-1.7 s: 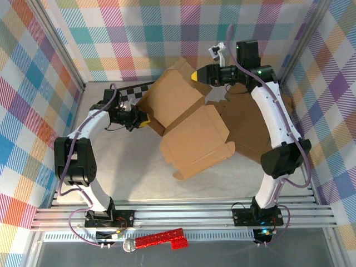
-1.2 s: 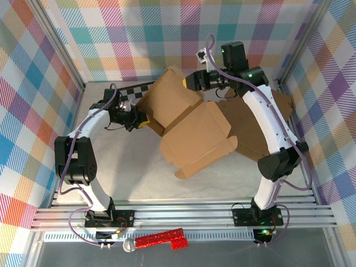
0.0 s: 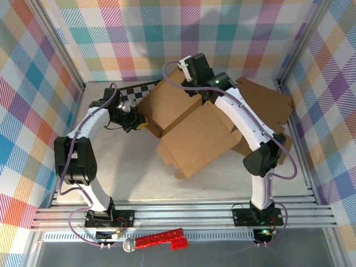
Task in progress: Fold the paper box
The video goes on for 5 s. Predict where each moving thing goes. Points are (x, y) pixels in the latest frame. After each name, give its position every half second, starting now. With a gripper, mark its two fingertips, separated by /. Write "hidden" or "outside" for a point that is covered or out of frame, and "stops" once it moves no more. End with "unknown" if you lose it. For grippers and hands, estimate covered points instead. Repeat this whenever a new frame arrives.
brown cardboard box with lid: (188, 122) (188, 122) (189, 123) (187, 133) (184, 143) (183, 147) (182, 149) (182, 150) (183, 149) stops
robot's left gripper: (147, 125)/(148, 124) (148, 124)/(149, 124) (148, 124)/(149, 124) (146, 127)/(147, 127) (148, 133)/(151, 132) (150, 137)/(152, 136) (151, 137)/(152, 136) (150, 134)/(151, 134) (150, 131)/(151, 130) (152, 128)/(152, 128) (152, 128)/(153, 128)
robot's right gripper: (189, 83)/(193, 81) (193, 82)/(197, 80) (198, 82)/(199, 82) (200, 94)/(201, 93) (202, 109)/(203, 109) (203, 115)/(203, 114) (204, 118)/(205, 118) (206, 122)/(207, 122) (207, 123)/(208, 123) (204, 122)/(209, 121) (209, 120)/(209, 120)

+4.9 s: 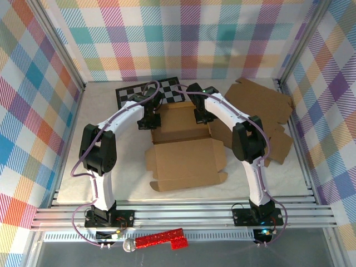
brown cardboard box with lid: (184, 147) (184, 147) (185, 148) (185, 149) (185, 149) (185, 150) (184, 151) (179, 147) (174, 152) (174, 151) (174, 149)
robot's left gripper: (151, 128)/(152, 128) (153, 127)/(154, 127) (153, 127)/(154, 127) (154, 127)/(155, 127) (154, 128)/(155, 128) (154, 128)/(155, 128) (154, 128)/(155, 128) (154, 118)/(155, 118) (160, 115)/(160, 116) (164, 108)/(172, 111) (155, 111)/(164, 113)
robot's right gripper: (208, 120)/(208, 120) (210, 120)/(211, 120) (211, 120)/(212, 120) (208, 118)/(213, 118) (208, 122)/(214, 121) (211, 128)/(213, 128) (211, 128)/(214, 127) (208, 107)/(218, 107) (206, 130)/(217, 132) (208, 139)/(217, 144) (210, 142)/(214, 145)

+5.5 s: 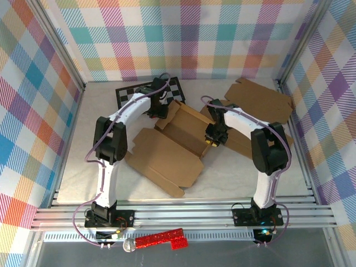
brown cardboard box with lid: (174, 149) (174, 151) (174, 153) (175, 154) (176, 155) (177, 156) (180, 156) (180, 156) (180, 157) stops
robot's left gripper: (156, 114)/(163, 116) (162, 114)/(166, 115) (161, 121)/(164, 122) (162, 123)/(162, 123) (158, 125)/(164, 126) (155, 123)/(164, 121) (158, 125)/(163, 122) (155, 126)/(158, 123) (153, 130)/(156, 127) (154, 132)/(156, 130) (156, 134)/(158, 133)

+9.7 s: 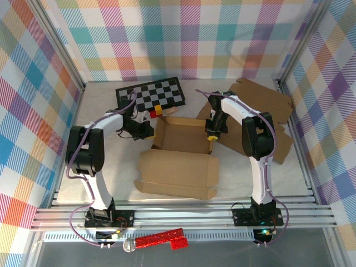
brown cardboard box with lid: (180, 158) (177, 158) (176, 158) (178, 159) (177, 158) (175, 158) (174, 158) (173, 158) (173, 158) (173, 158) (173, 151)
robot's left gripper: (155, 136)/(155, 136) (150, 136)/(150, 136) (149, 136)/(149, 136) (148, 134)/(152, 134) (152, 136)/(155, 136) (150, 135)/(150, 135) (147, 134)/(147, 134) (145, 134)/(149, 134) (146, 135)/(147, 135) (146, 137)/(154, 138) (145, 129)/(157, 129)

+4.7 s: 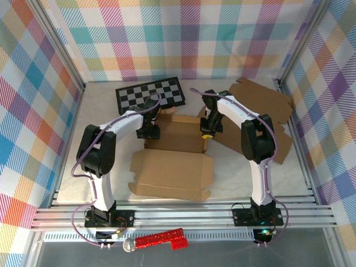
brown cardboard box with lid: (174, 158) (173, 147) (172, 136) (175, 124) (177, 120) (183, 123) (184, 129) (182, 136) (181, 140) (177, 136) (177, 137)
robot's left gripper: (145, 136)/(155, 137) (144, 126)/(157, 123) (125, 134)/(135, 125) (134, 156)/(145, 145) (151, 143)/(158, 137) (154, 128)/(154, 127) (153, 122)/(153, 122) (152, 123)/(152, 123) (156, 121)/(156, 121) (162, 113)/(163, 113) (168, 106)/(168, 106)
robot's right gripper: (205, 138)/(206, 138) (205, 138)/(206, 138) (212, 128)/(212, 128) (216, 122)/(217, 123) (216, 123)/(217, 124) (217, 138)/(218, 139) (208, 158)/(209, 159) (197, 166)/(198, 170) (183, 143)/(192, 157) (202, 111)/(213, 115) (203, 123)/(217, 117)

